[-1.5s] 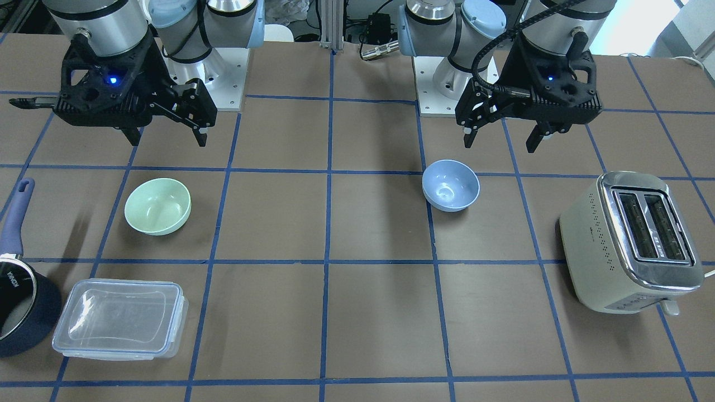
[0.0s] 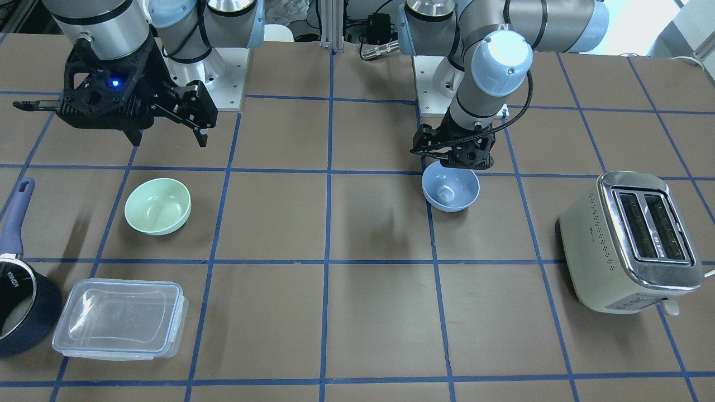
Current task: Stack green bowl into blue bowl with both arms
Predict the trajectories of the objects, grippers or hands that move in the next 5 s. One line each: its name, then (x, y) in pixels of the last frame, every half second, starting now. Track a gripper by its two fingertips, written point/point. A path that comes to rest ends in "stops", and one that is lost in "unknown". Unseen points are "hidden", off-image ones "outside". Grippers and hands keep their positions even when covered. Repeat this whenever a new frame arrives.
blue bowl: (450, 185) (453, 186) (455, 187) (444, 196) (407, 221) (369, 246) (352, 255) (345, 255) (338, 255) stops
green bowl: (158, 207) (158, 207) (158, 207) (158, 207) (158, 207) (158, 207) (160, 208) (163, 210) (166, 213) (212, 220) (277, 229)
robot's left gripper: (464, 158)/(424, 156) (449, 174)/(413, 171) (440, 182)/(417, 180) (429, 191)/(427, 191) (406, 213)/(403, 213) (342, 245)/(339, 245) (314, 251)/(310, 251) (316, 255)/(293, 253) (390, 240)/(341, 236) (496, 153)/(442, 146) (513, 131)/(458, 124)
robot's right gripper: (202, 142)/(142, 142) (203, 142)/(143, 141) (197, 144)/(138, 143) (192, 146)/(134, 145) (184, 148)/(127, 147) (154, 163)/(105, 160) (144, 193)/(104, 189) (150, 208)/(122, 205) (140, 209)/(138, 209) (168, 226)/(166, 226) (252, 228)/(250, 227)

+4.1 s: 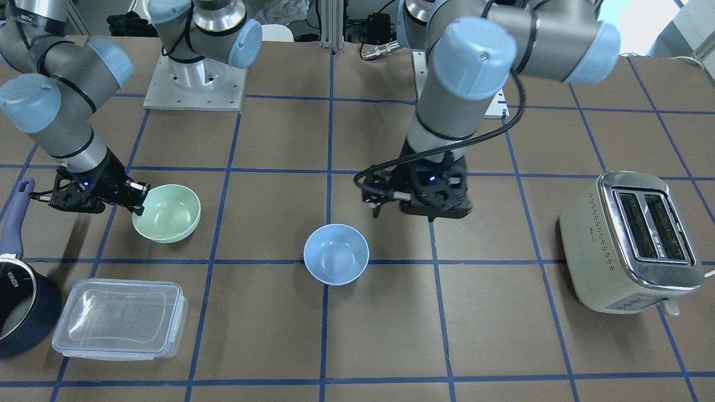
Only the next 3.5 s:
green bowl: (166, 213) (231, 222) (297, 231) (327, 241) (336, 250) stops
robot's left gripper: (426, 220)/(375, 215) (506, 137)/(452, 130) (512, 132)/(458, 125) (515, 144)/(459, 135) (515, 147)/(459, 138) (518, 145)/(461, 137) (520, 142)/(463, 134) (527, 146)/(469, 139)
robot's right gripper: (142, 212)/(140, 212) (188, 229)/(186, 229) (274, 228)/(272, 228) (305, 233)/(304, 233) (312, 239)/(293, 236) (284, 221)/(238, 214) (226, 177)/(170, 174) (213, 152)/(154, 149)

